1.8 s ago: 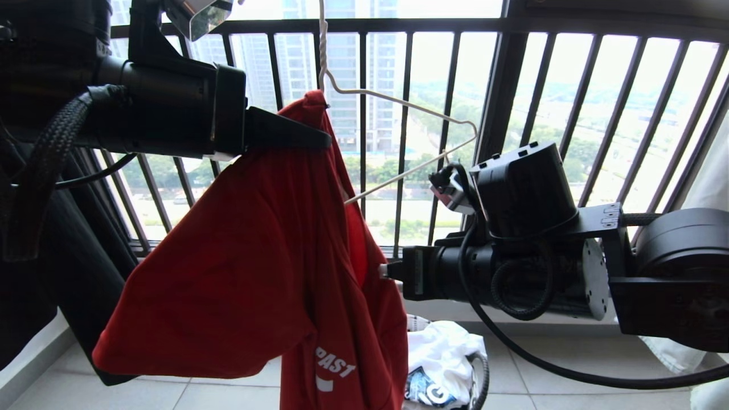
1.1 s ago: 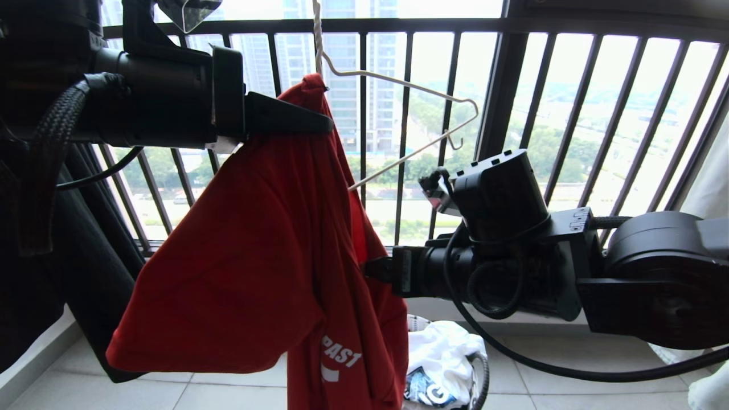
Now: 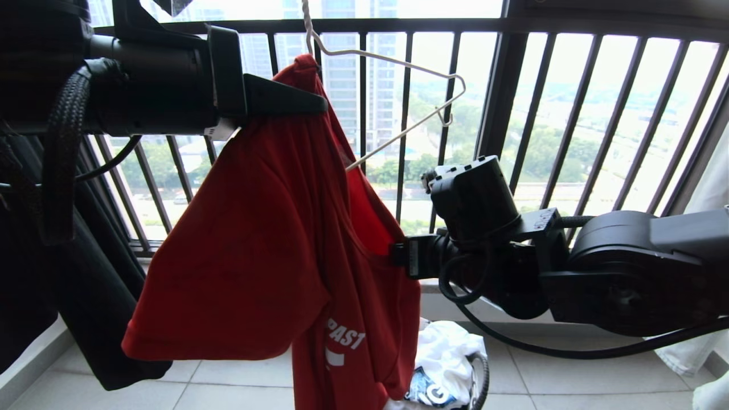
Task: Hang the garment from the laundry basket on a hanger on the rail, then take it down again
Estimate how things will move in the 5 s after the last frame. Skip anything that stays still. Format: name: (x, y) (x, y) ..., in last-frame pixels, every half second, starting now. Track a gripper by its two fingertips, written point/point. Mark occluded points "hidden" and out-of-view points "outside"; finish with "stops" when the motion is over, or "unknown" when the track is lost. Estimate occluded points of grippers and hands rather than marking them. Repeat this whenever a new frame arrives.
red T-shirt: (289, 260) (303, 252) (310, 253) (314, 258) (308, 262) (296, 273) (298, 273) (315, 280) (337, 299) (358, 309) (373, 318)
white wire hanger: (327, 95) (325, 90) (327, 92) (335, 95) (339, 91) (345, 100) (345, 100) (358, 118) (377, 142) (386, 162) (391, 183)
robot's left gripper: (320, 101)/(324, 99) (318, 95)/(322, 93) (323, 101)/(327, 99) (329, 105)/(332, 103) (335, 98)/(338, 95) (335, 113)/(338, 110) (331, 116)/(333, 113) (346, 135)/(349, 133) (370, 163)/(373, 162) (377, 188)/(380, 188) (380, 219)/(383, 220)
robot's right gripper: (393, 249)/(454, 244) (409, 236)/(471, 230) (424, 223)/(486, 220) (440, 218)/(469, 217) (463, 207)/(465, 207) (468, 201)/(469, 201) (489, 189)/(490, 189) (500, 177)/(501, 178) (506, 193)/(507, 194) (517, 207)/(518, 208) (521, 207)/(522, 207)

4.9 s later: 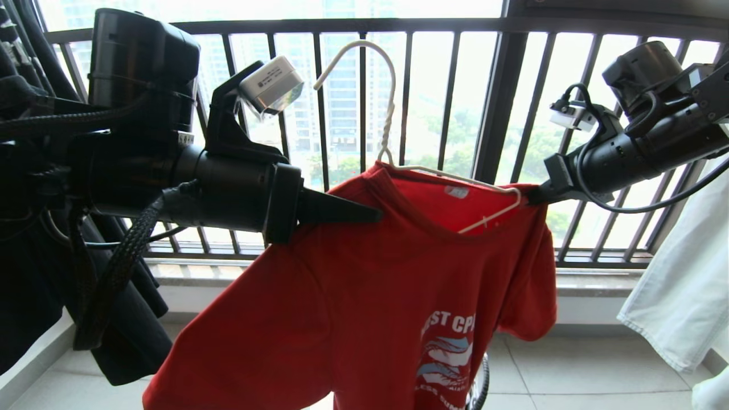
red T-shirt: (370, 317) (382, 321) (391, 324) (394, 326) (404, 336) (409, 340) (411, 333) (429, 314) (443, 303) (449, 295) (451, 286)
white wire hanger: (390, 180) (396, 192) (402, 204) (408, 213) (421, 227) (431, 237) (431, 236) (437, 227) (446, 214) (453, 196) (452, 182)
robot's left gripper: (378, 211)/(381, 212) (382, 220)/(385, 221) (390, 228)/(394, 229) (397, 236)/(400, 237) (410, 252)/(414, 254) (425, 273)/(429, 275) (430, 259)/(433, 260) (435, 241)/(439, 242) (447, 237)/(451, 238) (451, 209)/(456, 210) (450, 202)/(455, 203)
robot's right gripper: (521, 208)/(522, 208) (523, 206)/(524, 206) (514, 203)/(515, 204) (501, 197)/(502, 197) (505, 196)/(506, 196) (500, 205)/(501, 204) (495, 201)/(496, 201) (486, 199)/(488, 198) (463, 176)/(465, 175) (457, 169)/(459, 168) (462, 159)/(463, 158)

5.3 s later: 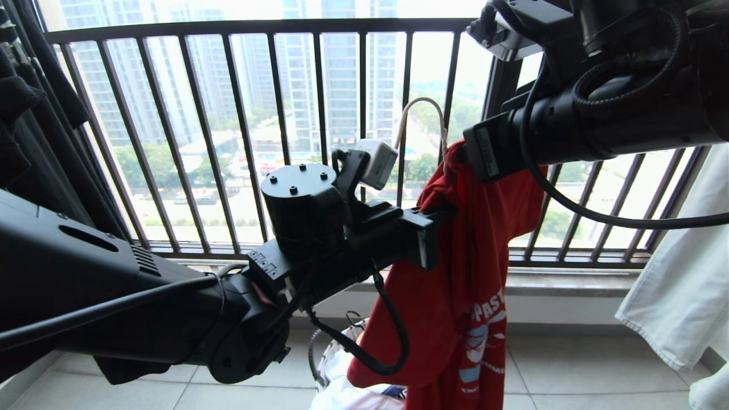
red T-shirt: (450, 285) (448, 285) (449, 285) (448, 277) (440, 292) (439, 315) (439, 333) (439, 340) (439, 353) (422, 342) (409, 332)
white wire hanger: (451, 182) (451, 180) (453, 178) (450, 170) (449, 186) (449, 213) (445, 224) (438, 226) (429, 231) (408, 218) (393, 208)
robot's left gripper: (452, 202)/(457, 204) (453, 196)/(458, 197) (450, 191)/(455, 192) (446, 186)/(451, 186) (449, 205)/(454, 206) (451, 235)/(455, 236) (444, 247)/(447, 249) (433, 250)/(436, 253) (420, 261)/(421, 265) (406, 246)/(407, 249) (382, 236)/(382, 239)
robot's right gripper: (453, 162)/(475, 152) (448, 173)/(498, 151) (452, 183)/(513, 154) (509, 204)/(551, 176) (582, 184)/(583, 183) (590, 214)/(602, 191) (562, 251)/(573, 194) (536, 252)/(545, 180) (523, 270)/(518, 187) (501, 289)/(488, 198) (470, 284)/(463, 200)

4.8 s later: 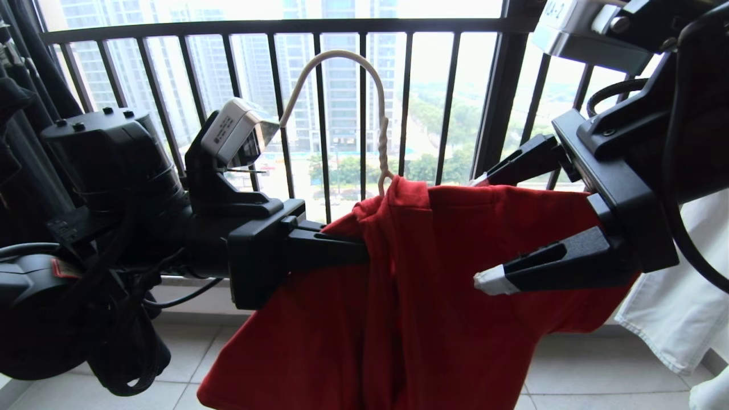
red T-shirt: (412, 335) (405, 328) (414, 332) (434, 336) (451, 335) (465, 333) (478, 331) (478, 333) (478, 337) (453, 317) (444, 304)
white wire hanger: (395, 211) (389, 203) (397, 207) (405, 212) (413, 212) (421, 211) (428, 210) (427, 215) (428, 221) (415, 202) (409, 194)
robot's left gripper: (387, 241)/(387, 244) (378, 231)/(378, 235) (377, 226)/(377, 229) (379, 227)/(379, 230) (379, 222)/(379, 232) (373, 200)/(375, 233) (355, 177)/(355, 214) (361, 190)/(360, 231) (367, 189)/(364, 209) (368, 179)/(371, 173) (372, 157)/(403, 141)
robot's right gripper: (480, 283)/(471, 195) (458, 281)/(454, 200) (455, 260)/(453, 215) (459, 241)/(458, 229) (460, 239)/(459, 226) (467, 230)/(467, 226) (489, 226)/(489, 221) (491, 228)/(490, 223) (489, 236)/(488, 231) (460, 221)/(461, 216) (443, 211)/(444, 207)

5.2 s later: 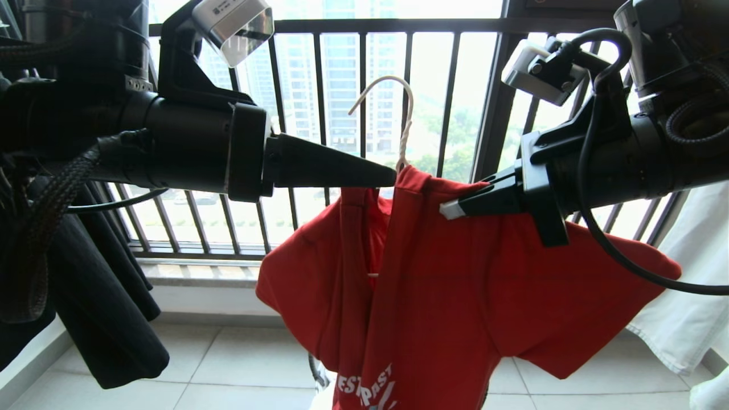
red T-shirt: (450, 303) (430, 300) (393, 292) (382, 296) (390, 297) (398, 284) (418, 278) (438, 272) (476, 253) (520, 246) (547, 247)
white wire hanger: (412, 196) (399, 193) (387, 184) (385, 186) (390, 189) (403, 177) (430, 169) (457, 161) (493, 150) (539, 143) (580, 137)
robot's left gripper: (357, 166)/(397, 168) (346, 162)/(389, 182) (336, 157)/(382, 205) (341, 138)/(379, 208) (344, 111)/(382, 185) (321, 148)/(348, 194) (301, 211)/(303, 212) (258, 156)/(260, 156) (251, 159)/(253, 159) (235, 149)/(237, 149) (221, 143)/(223, 143)
robot's right gripper: (446, 210)/(447, 207) (433, 208)/(434, 205) (419, 202)/(420, 200) (419, 207)/(420, 204) (417, 210)/(419, 207) (435, 195)/(437, 193) (456, 181)/(458, 180) (482, 173)/(484, 171) (509, 168)/(511, 167) (566, 167)/(569, 166) (607, 167)/(610, 165)

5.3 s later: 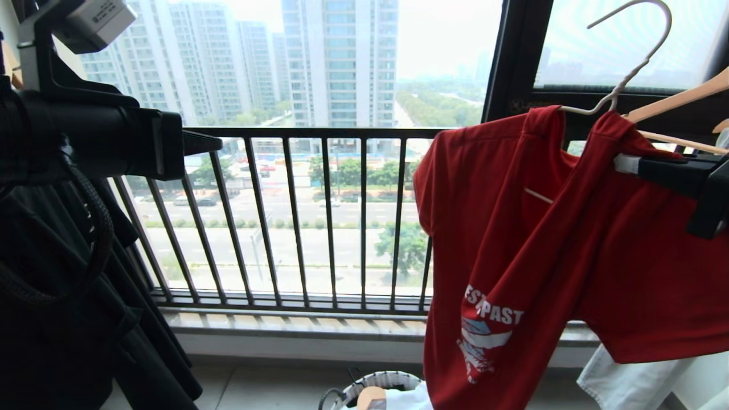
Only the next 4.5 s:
red T-shirt: (552, 246) (555, 252) (554, 263) (556, 269) (560, 267) (538, 275) (513, 267) (489, 244) (473, 226) (464, 223)
white wire hanger: (596, 133) (601, 139) (603, 146) (608, 149) (614, 146) (583, 152) (545, 135) (509, 105) (487, 97) (478, 96)
robot's left gripper: (219, 140)/(221, 140) (215, 136)/(217, 137) (214, 136)/(217, 136) (212, 134)/(215, 134) (212, 134)/(214, 134) (210, 132)/(212, 133) (206, 129)/(208, 130) (199, 125)/(201, 125) (190, 121)/(192, 121) (184, 117)/(186, 117)
robot's right gripper: (619, 164)/(622, 163) (627, 171)/(630, 169) (629, 184)/(632, 181) (634, 183)/(637, 180) (640, 179)/(644, 176) (620, 188)/(623, 185) (561, 186)/(564, 183) (526, 140)/(529, 138) (503, 132)/(507, 130) (498, 125)/(502, 123)

